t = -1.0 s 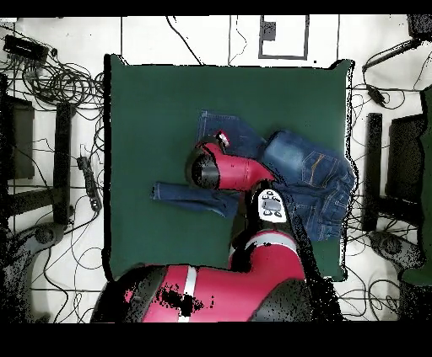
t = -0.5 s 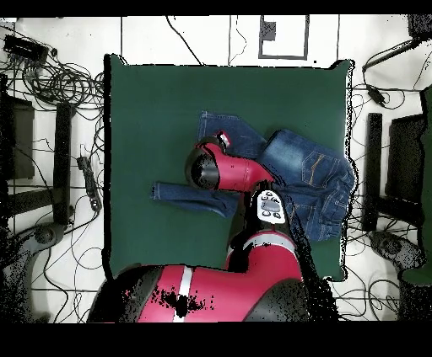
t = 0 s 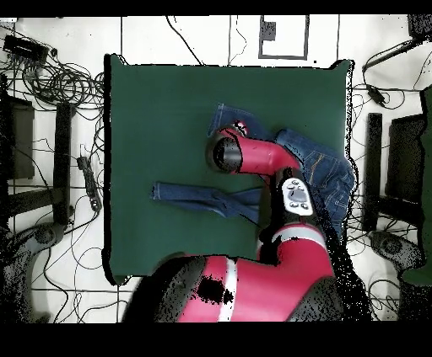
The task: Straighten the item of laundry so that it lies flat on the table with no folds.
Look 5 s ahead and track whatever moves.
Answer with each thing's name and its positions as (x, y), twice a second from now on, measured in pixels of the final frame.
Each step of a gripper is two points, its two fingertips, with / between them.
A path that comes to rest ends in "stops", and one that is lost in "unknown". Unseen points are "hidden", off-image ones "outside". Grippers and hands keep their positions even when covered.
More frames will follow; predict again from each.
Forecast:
gripper: (233, 127)/(233, 127) (251, 117)/(251, 117) (251, 115)/(251, 115) (251, 115)/(251, 115) (248, 119)/(248, 119) (241, 127)/(241, 127) (234, 135)/(234, 135) (228, 141)/(228, 141) (225, 145)/(225, 145) (218, 146)/(218, 146) (204, 148)/(204, 148)

